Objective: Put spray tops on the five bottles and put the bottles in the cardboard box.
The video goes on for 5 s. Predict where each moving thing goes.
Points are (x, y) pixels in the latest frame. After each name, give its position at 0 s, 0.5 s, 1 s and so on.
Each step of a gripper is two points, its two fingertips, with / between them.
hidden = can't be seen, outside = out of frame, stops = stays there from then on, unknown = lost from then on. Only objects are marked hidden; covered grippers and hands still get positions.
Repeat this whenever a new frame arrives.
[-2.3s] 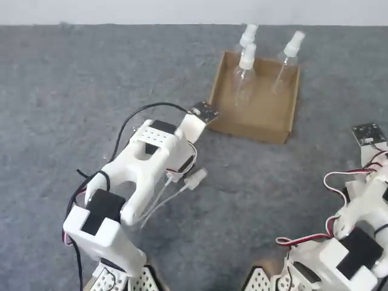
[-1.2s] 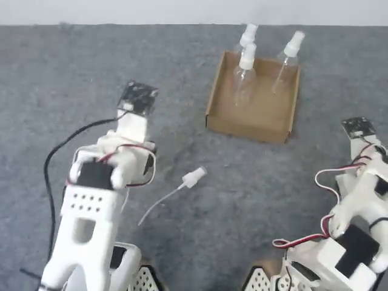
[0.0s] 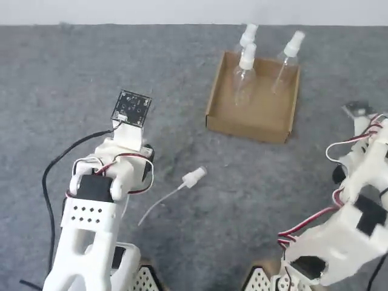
white spray top with tube: (132, 175) (125, 154) (109, 112) (106, 93) (111, 97) (120, 107) (130, 116) (148, 122) (147, 129) (148, 129) (153, 122)
clear plastic bottle: hidden hidden (187, 162) (167, 170) (158, 165) (158, 165) (159, 162) (166, 154) (166, 152) (166, 152) (169, 145)
left gripper: (132, 152)/(142, 154) (123, 112)/(138, 113) (87, 84)/(109, 81) (77, 64)/(100, 58) (82, 68)/(103, 62) (99, 80)/(118, 73) (115, 93)/(132, 89) (135, 101)/(155, 102) (129, 97)/(153, 98) (131, 96)/(154, 97) (132, 100)/(156, 103)
right gripper: (336, 175)/(356, 160) (276, 141)/(294, 130) (173, 166)/(190, 148) (147, 175)/(167, 151) (141, 172)/(162, 147) (142, 173)/(162, 147) (144, 172)/(162, 145) (148, 161)/(165, 134) (146, 160)/(166, 136) (146, 160)/(166, 136) (149, 152)/(171, 129)

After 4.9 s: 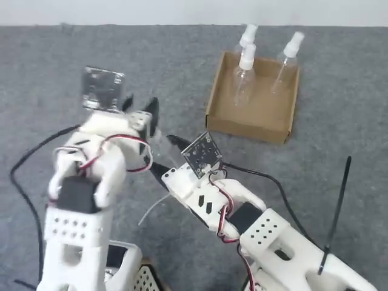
white spray top with tube: (149, 129) (167, 93) (167, 94) (208, 90) (271, 73) (290, 68) (286, 68) (286, 68) (287, 74) hidden hidden
clear plastic bottle: (167, 152) (178, 119) (175, 118) (213, 110) (270, 93) (285, 89) (281, 90) (281, 91) (283, 93) (283, 93) hidden
left gripper: (132, 95)/(155, 97) (133, 124)/(161, 128) (137, 136)/(171, 147) (140, 138)/(179, 150) (140, 140)/(175, 148) (141, 140)/(166, 145) (141, 140)/(162, 144) (141, 140)/(162, 144) (141, 140)/(162, 144) (141, 140)/(162, 144) (137, 140)/(158, 143)
right gripper: (146, 160)/(167, 136) (158, 118)/(186, 103) (154, 117)/(185, 103) (192, 108)/(223, 96) (254, 90)/(282, 85) (273, 85)/(298, 85) (269, 86)/(294, 87) (267, 87)/(293, 89) (269, 89)/(297, 90) (267, 90)/(297, 90) (264, 86)/(294, 85)

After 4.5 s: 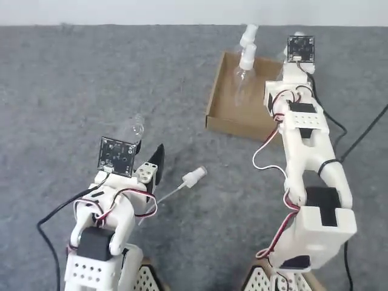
white spray top with tube: (180, 189) (180, 189) (180, 189) (180, 189) (180, 189) (180, 189) (180, 189) (180, 189) (180, 189) (185, 193) (192, 198)
clear plastic bottle: (124, 141) (124, 141) (124, 141) (124, 141) (124, 141) (124, 141) (124, 141) (137, 141) (153, 154) (171, 162) (189, 169)
left gripper: (141, 140)/(162, 144) (137, 140)/(158, 143) (132, 140)/(154, 143) (128, 141)/(149, 143) (58, 130)/(75, 126) (22, 152)/(38, 147) (22, 180)/(39, 172) (25, 183)/(42, 176) (27, 185)/(45, 178) (63, 184)/(81, 180) (107, 182)/(126, 182)
right gripper: (267, 90)/(297, 90) (264, 86)/(294, 85) (260, 82)/(291, 79) (257, 78)/(288, 74) (179, 120)/(207, 110) (127, 138)/(154, 134) (112, 142)/(140, 143) (125, 138)/(150, 143) (142, 148)/(166, 152) (155, 160)/(179, 156) (168, 172)/(192, 159)

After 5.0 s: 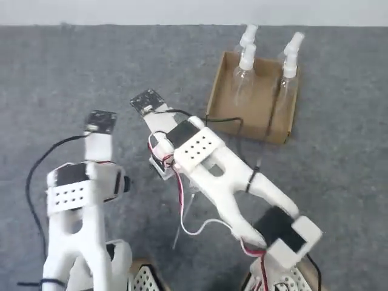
white spray top with tube: (192, 198) (182, 195) (172, 192) (166, 192) stops
clear plastic bottle: (189, 169) (199, 191) (209, 213) (206, 235) (197, 225) hidden hidden hidden hidden (363, 170) (361, 170)
left gripper: (107, 182)/(126, 182) (113, 184)/(132, 185) (118, 186)/(138, 188) (123, 188)/(142, 190) (124, 188)/(143, 190) (98, 185)/(117, 183) (67, 181)/(85, 174) (69, 181)/(87, 175) (106, 181)/(124, 180) (144, 180)/(162, 186) (168, 183)/(185, 193)
right gripper: (168, 172)/(192, 159) (200, 168)/(222, 156) (232, 165)/(253, 153) (269, 168)/(289, 154) (212, 202)/(231, 185) (196, 224)/(211, 201) (190, 237)/(201, 211) (193, 238)/(201, 215) (257, 208)/(273, 195) (322, 179)/(344, 175) (349, 167)/(373, 168)

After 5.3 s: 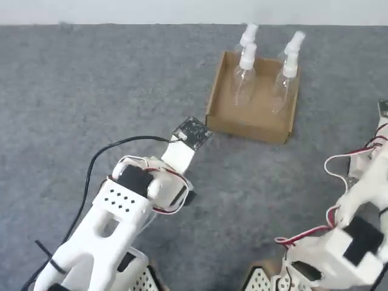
white spray top with tube: (167, 192) (167, 192) (167, 192) (167, 192) (167, 192) (167, 192) (167, 192) (167, 192) (167, 192) (167, 192) (163, 184)
clear plastic bottle: (360, 170) (359, 170) hidden hidden (343, 165) (347, 165) (344, 164) (343, 164) hidden hidden hidden
left gripper: (176, 186)/(193, 197) (176, 186)/(193, 197) (176, 186)/(193, 197) (176, 186)/(193, 197) (176, 186)/(193, 197) (166, 182)/(183, 191) (156, 178)/(173, 185) (148, 176)/(167, 181) (147, 174)/(165, 179) (166, 170)/(184, 178) (164, 163)/(180, 170)
right gripper: (350, 167)/(375, 169) (379, 183)/(387, 173) (335, 181)/(356, 166) (306, 169)/(327, 153) (332, 175)/(346, 153) (350, 179)/(349, 151) (346, 177)/(344, 152) (341, 177)/(344, 155) (334, 179)/(353, 164) (336, 176)/(357, 163) (337, 178)/(358, 165)

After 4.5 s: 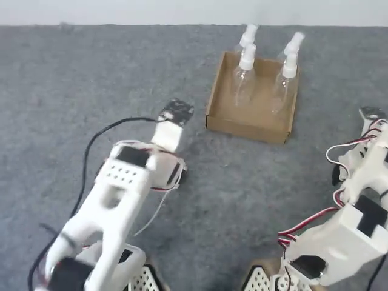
white spray top with tube: (167, 192) (163, 184) (159, 176) (155, 168) (146, 170) (132, 166) (106, 141) (90, 110) (106, 98) (120, 106) (138, 120)
clear plastic bottle: hidden hidden hidden hidden hidden hidden hidden (184, 169) (168, 175) (165, 174) (166, 170)
left gripper: (166, 170)/(184, 178) (164, 163)/(180, 170) (163, 157)/(176, 162) (161, 150)/(172, 155) (153, 150)/(164, 154) (137, 136)/(149, 139) (98, 104)/(114, 101) (67, 80)/(86, 72) (77, 67)/(95, 58) (95, 76)/(112, 68) (120, 94)/(136, 88)
right gripper: (336, 176)/(357, 163) (337, 178)/(358, 165) (338, 180)/(358, 167) (339, 182)/(359, 169) (339, 170)/(360, 158) (305, 153)/(328, 142) (223, 152)/(245, 136) (168, 173)/(186, 152) (149, 181)/(164, 158) (145, 181)/(161, 157) (148, 175)/(166, 151)

